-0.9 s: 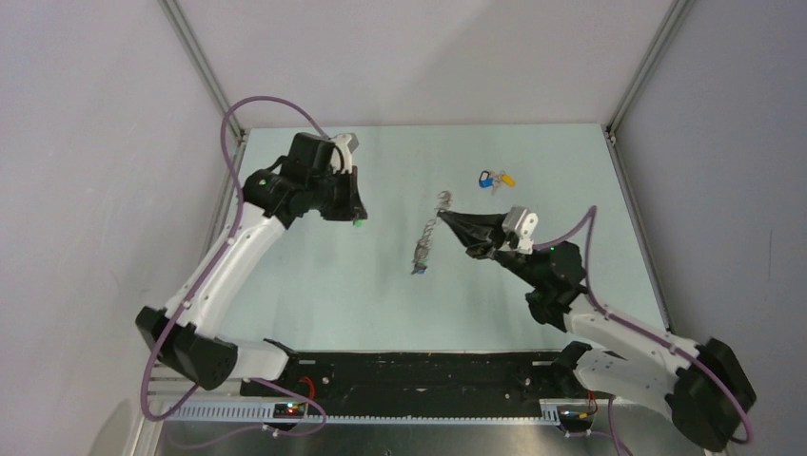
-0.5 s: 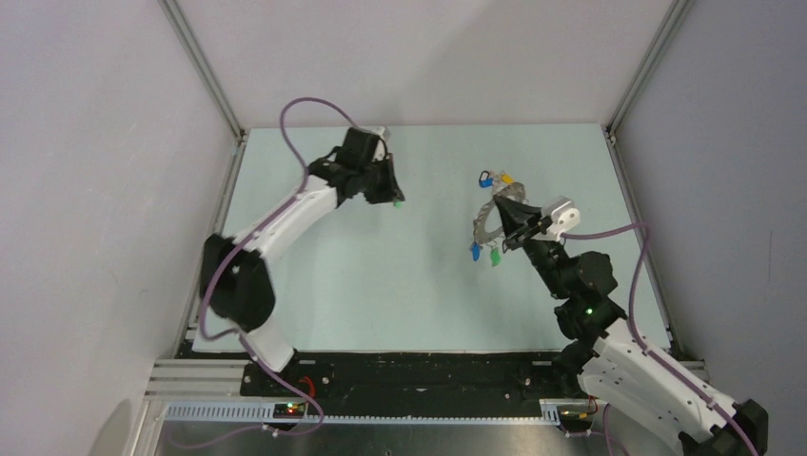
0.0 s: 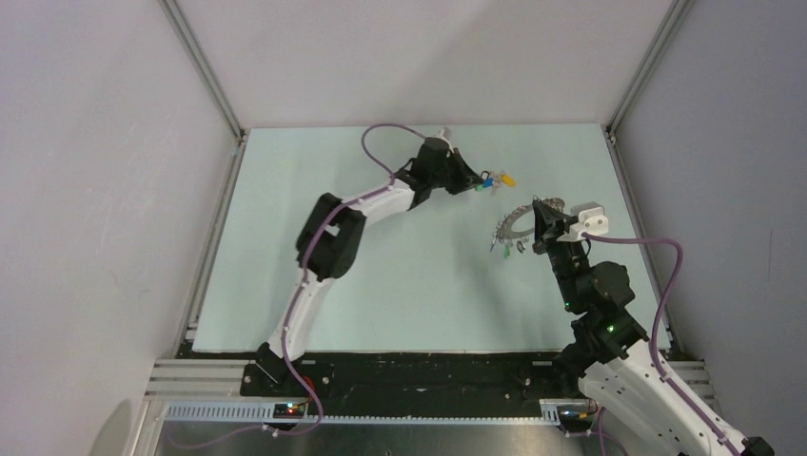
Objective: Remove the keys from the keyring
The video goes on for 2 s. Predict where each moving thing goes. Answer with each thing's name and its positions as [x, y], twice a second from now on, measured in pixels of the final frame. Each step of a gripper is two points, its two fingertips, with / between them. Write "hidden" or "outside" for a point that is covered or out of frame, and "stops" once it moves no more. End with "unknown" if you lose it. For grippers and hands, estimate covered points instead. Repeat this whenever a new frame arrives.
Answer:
large metal keyring with attached keys: [527, 222] [533, 221] [460, 208] [395, 201] [343, 229]
green-capped key: [480, 186] [498, 175] hidden hidden [501, 174]
robot's left gripper: [482, 181]/[482, 181] [469, 187]/[491, 172] [365, 158]/[392, 143] [261, 198]/[299, 187] [265, 221]/[306, 209]
robot's right gripper: [536, 199]/[536, 199] [543, 200]/[543, 200] [509, 205]/[509, 205] [394, 146]/[424, 126] [459, 176]/[495, 165]

